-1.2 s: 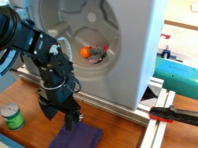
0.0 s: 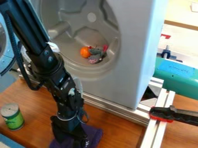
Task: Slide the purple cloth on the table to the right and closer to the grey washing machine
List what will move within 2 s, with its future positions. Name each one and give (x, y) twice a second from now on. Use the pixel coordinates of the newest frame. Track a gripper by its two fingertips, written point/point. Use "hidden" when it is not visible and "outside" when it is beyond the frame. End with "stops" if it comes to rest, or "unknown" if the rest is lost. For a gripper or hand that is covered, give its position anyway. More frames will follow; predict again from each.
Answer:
purple cloth: (76, 141) (84, 136) (98, 126) stops
black robot gripper: (60, 143)/(76, 147) (69, 137)/(86, 145) (83, 128)/(100, 138) (76, 118)/(94, 128) (70, 96)/(88, 104)

